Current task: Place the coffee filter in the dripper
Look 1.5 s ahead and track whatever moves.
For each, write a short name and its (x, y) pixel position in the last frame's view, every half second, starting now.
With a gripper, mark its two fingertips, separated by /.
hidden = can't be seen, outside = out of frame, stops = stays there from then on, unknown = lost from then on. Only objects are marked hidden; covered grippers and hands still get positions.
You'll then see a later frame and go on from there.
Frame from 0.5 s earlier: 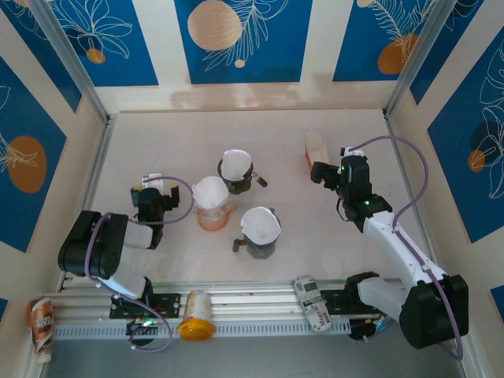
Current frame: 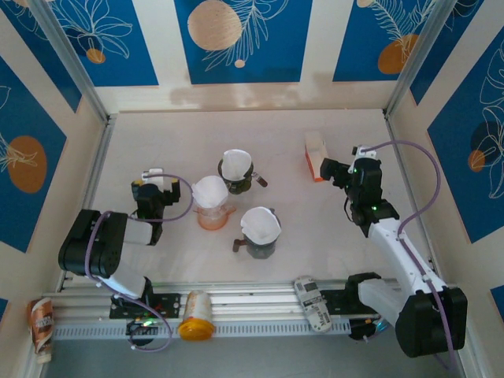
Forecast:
robot's right gripper: (330, 161)/(358, 167) (326, 162)/(354, 168) (325, 164)/(353, 169) (321, 174)/(349, 175)

